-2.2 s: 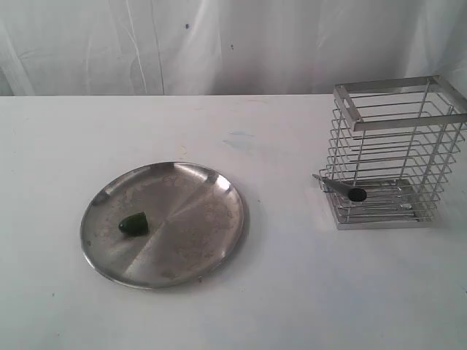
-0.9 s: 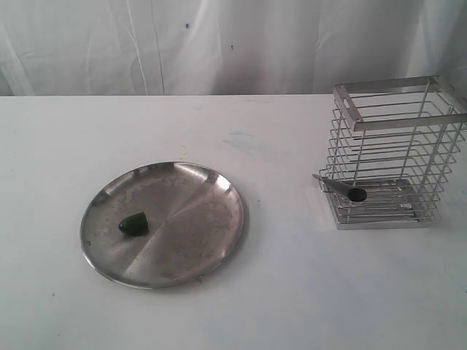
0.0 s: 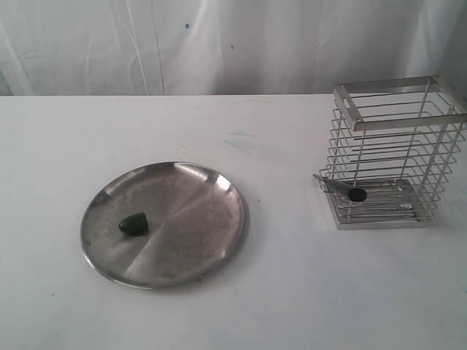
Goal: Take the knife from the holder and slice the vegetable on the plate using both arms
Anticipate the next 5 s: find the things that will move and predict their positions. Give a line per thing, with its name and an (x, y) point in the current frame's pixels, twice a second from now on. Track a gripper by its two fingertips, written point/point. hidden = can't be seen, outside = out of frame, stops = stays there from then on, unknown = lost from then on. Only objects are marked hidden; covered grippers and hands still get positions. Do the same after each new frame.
robot's right gripper: outside (440, 195)/(440, 195) outside (398, 206)/(398, 206) (341, 194)/(341, 194) (335, 240)/(338, 182) (332, 230)/(335, 185) (352, 214)/(356, 178) (355, 192)/(357, 177) (358, 198)/(360, 183) (374, 192)/(375, 176)

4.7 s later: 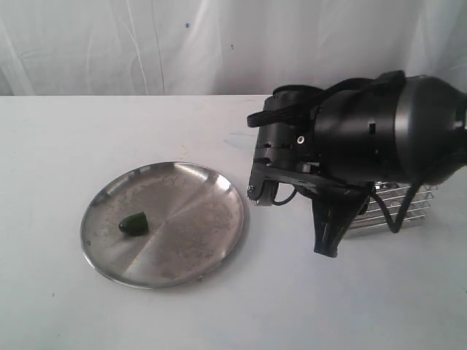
black knife: hidden hidden hidden (286, 188) (252, 163) (243, 198) (240, 207) (243, 199) (251, 209) (264, 201) (259, 219)
wire knife holder: (385, 153) (385, 147) (394, 134) stops
robot's left gripper: outside outside outside outside outside outside outside outside outside outside (59, 166)/(61, 167)
robot's right gripper: (357, 198)/(360, 184) (393, 179)/(394, 163) (426, 141)/(431, 124) (404, 192)/(415, 175) (282, 193)/(295, 186) (272, 222)/(286, 219) (268, 246)/(281, 240) (270, 234)/(283, 228) (272, 245)/(284, 240) (278, 232)/(290, 229) (271, 247)/(284, 244)

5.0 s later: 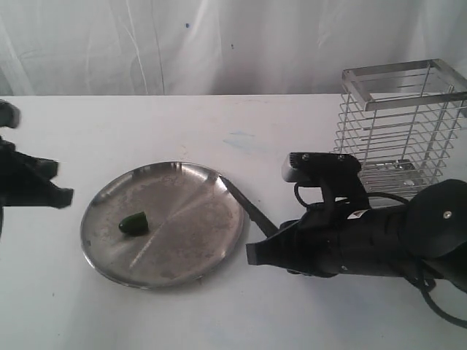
black knife: (259, 219) (267, 203) (263, 209) (261, 212) (261, 212) (263, 209) (261, 213) (241, 198) (209, 170) (195, 170) (189, 173)
green cucumber piece: (134, 224) (134, 224) (134, 224) (134, 224) (147, 194) (169, 219) (170, 220) (171, 223) stops
robot's left gripper: (59, 166)/(61, 167) (126, 199)/(129, 213) (130, 201)/(141, 236) (129, 200)/(142, 231) (142, 185)/(154, 198) (166, 207)/(172, 224) (167, 206)/(174, 226) (154, 141)/(167, 164) (133, 116)/(135, 116) (149, 193)/(151, 193) (176, 189)/(178, 188)
robot's right gripper: (271, 247)/(284, 244) (277, 229)/(291, 228) (276, 232)/(289, 232) (272, 240)/(285, 239) (272, 240)/(285, 239) (274, 236)/(287, 235) (271, 242)/(284, 242) (263, 257)/(276, 255) (203, 207)/(217, 205) (207, 194)/(222, 193) (192, 215)/(207, 214)

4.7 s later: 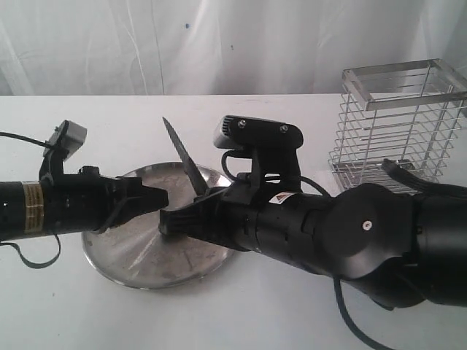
black knife: (192, 173) (188, 174) (183, 175) (186, 174) (183, 169) (222, 175) (228, 204) (204, 230) (199, 236) (196, 241) (196, 241)
robot's left gripper: (165, 198)/(167, 197) (179, 193)/(181, 192) (187, 195)/(188, 194) (189, 193)/(191, 192) (146, 170)/(147, 169) (97, 133)/(98, 131) (122, 135)/(123, 135) (132, 146)/(133, 146) (140, 165)/(142, 165) (163, 176)/(164, 176) (162, 177)/(163, 177)
robot's right gripper: (198, 207)/(212, 206) (192, 215)/(206, 214) (186, 227)/(201, 225) (184, 248)/(199, 245) (185, 237)/(199, 234) (217, 219)/(231, 217) (226, 247)/(240, 241) (214, 271)/(228, 267) (205, 285)/(219, 280) stops

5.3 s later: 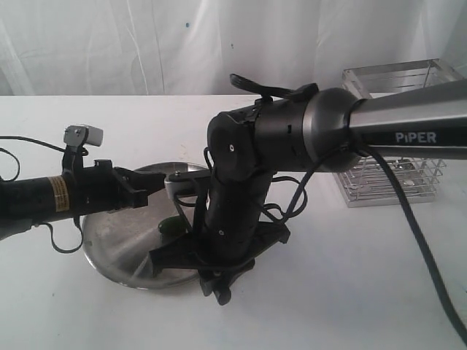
black knife: (196, 241) (193, 243) (193, 243) (192, 243) (191, 242) (190, 238) (190, 239) (190, 241) (190, 247) (191, 253) (191, 255)
robot's left gripper: (162, 180)/(164, 180) (169, 177)/(170, 177) (169, 184)/(171, 184) (171, 180)/(173, 181) (172, 182)/(173, 182) (172, 182)/(173, 182) (178, 184)/(179, 185) (178, 192)/(179, 193) (165, 208)/(167, 208) (162, 205)/(164, 206) (180, 188)/(181, 188)
robot's right gripper: (205, 287)/(219, 283) (203, 288)/(217, 284) (203, 288)/(217, 285) (200, 288)/(214, 285) (199, 288)/(213, 285) (195, 284)/(209, 282) (193, 285)/(207, 283) (193, 285)/(207, 283) (193, 285)/(207, 283) (193, 299)/(208, 297) (193, 299)/(208, 297)

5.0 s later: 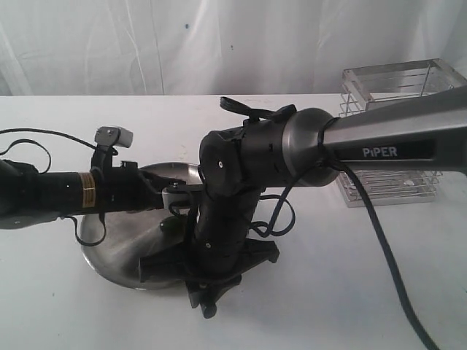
black knife: (191, 255) (191, 257) (202, 276) (206, 282) (205, 283) (202, 283) (211, 293) (217, 301) (218, 294) (217, 280) (207, 265)
green cucumber piece: (174, 227) (174, 227) (180, 239) (183, 245) (182, 245) (180, 245) (183, 255) (188, 262) (189, 261) (190, 254) (188, 246)
round steel plate: (162, 226) (162, 226) (162, 227) (163, 227) (163, 227) (162, 228) (160, 238) (159, 245) stops
robot's left gripper: (180, 188)/(181, 188) (177, 207)/(179, 207) (183, 215)/(185, 215) (190, 213)/(191, 213) (190, 208)/(191, 208) (182, 219)/(184, 220) (176, 227)/(177, 227) (171, 205)/(173, 206) (175, 215)/(176, 216) (170, 229)/(183, 241) (178, 248)/(187, 266)
robot's right gripper: (193, 299)/(208, 297) (192, 301)/(207, 298) (206, 320)/(221, 316) (212, 329)/(227, 325) (207, 325)/(222, 321) (205, 329)/(220, 325) (227, 347)/(242, 342) (231, 349)/(246, 343) (230, 349)/(244, 343) (230, 328)/(244, 322) (216, 310)/(230, 305)

